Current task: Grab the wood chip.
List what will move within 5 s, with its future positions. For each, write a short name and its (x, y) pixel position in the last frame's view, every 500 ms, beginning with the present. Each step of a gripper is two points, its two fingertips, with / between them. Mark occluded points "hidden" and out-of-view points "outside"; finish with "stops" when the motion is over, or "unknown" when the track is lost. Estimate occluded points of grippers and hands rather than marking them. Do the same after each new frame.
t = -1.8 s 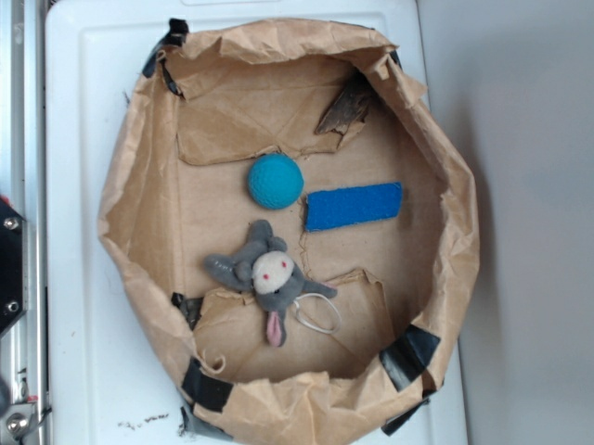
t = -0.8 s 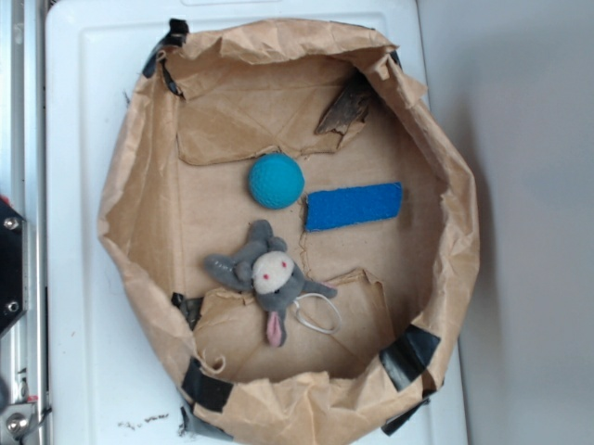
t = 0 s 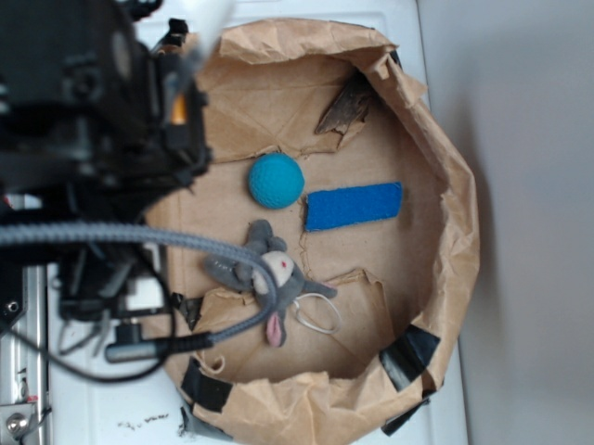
teal dimpled ball: (276, 181) (276, 181) (276, 181) (276, 181) hidden hidden hidden hidden hidden (225, 185) (224, 185)
blue rectangular sponge: (353, 206) (353, 206) (353, 206) (353, 206) (353, 206) (353, 206) hidden hidden hidden (329, 203) (329, 202)
black robot gripper: (144, 125)/(139, 241) (193, 129)/(193, 240) (206, 148)/(206, 260) (246, 133)/(248, 247) (290, 125)/(289, 232) (334, 117)/(330, 216) (356, 119)/(343, 212) (371, 123)/(349, 210) (367, 114)/(348, 198) (336, 92)/(338, 176) (320, 89)/(335, 173)

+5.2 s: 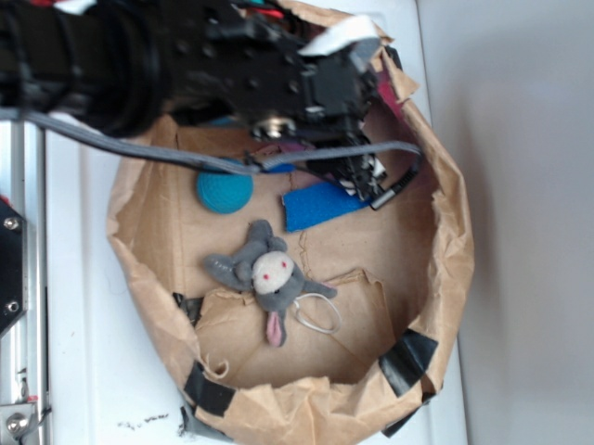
teal dimpled ball: (224, 185) (241, 182) (245, 182) (237, 182) (226, 186) (226, 186) (227, 186) (227, 186) (201, 183) (201, 183) (207, 187)
blue rectangular sponge: (329, 202) (319, 201) (317, 201) (306, 203) (302, 201) (301, 201) (301, 202) (299, 201) (274, 194) (275, 188) (293, 193)
gray plush donkey: (265, 275) (266, 275) (266, 275) (261, 274) (259, 273) (259, 273) (259, 273) (259, 273) (251, 267) (253, 267) (256, 265)
black robot gripper: (314, 88)/(334, 172) (350, 88)/(353, 168) (376, 97)/(362, 167) (335, 98)/(332, 168) (292, 102)/(299, 176) (290, 83)/(300, 167) (325, 107)/(325, 190) (336, 103)/(342, 186) (297, 88)/(323, 167) (278, 80)/(308, 159) (311, 80)/(332, 158)

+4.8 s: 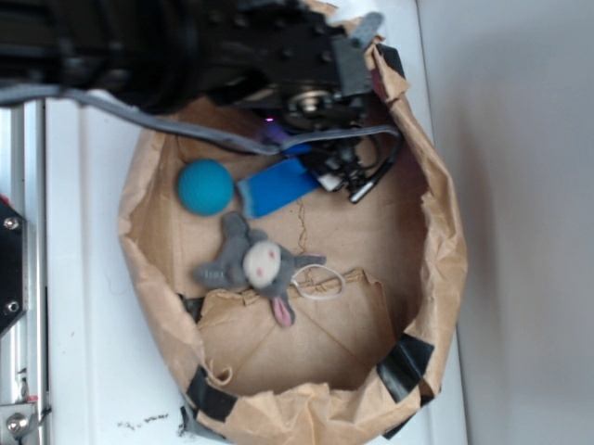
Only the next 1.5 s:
teal dimpled ball: (205, 187) (211, 187) (216, 186) (220, 185)
blue rectangular sponge: (286, 184) (304, 206) (307, 213) (277, 205)
black robot gripper: (297, 79)/(323, 158) (332, 83)/(346, 158) (339, 93)/(348, 148) (306, 118)/(313, 147)

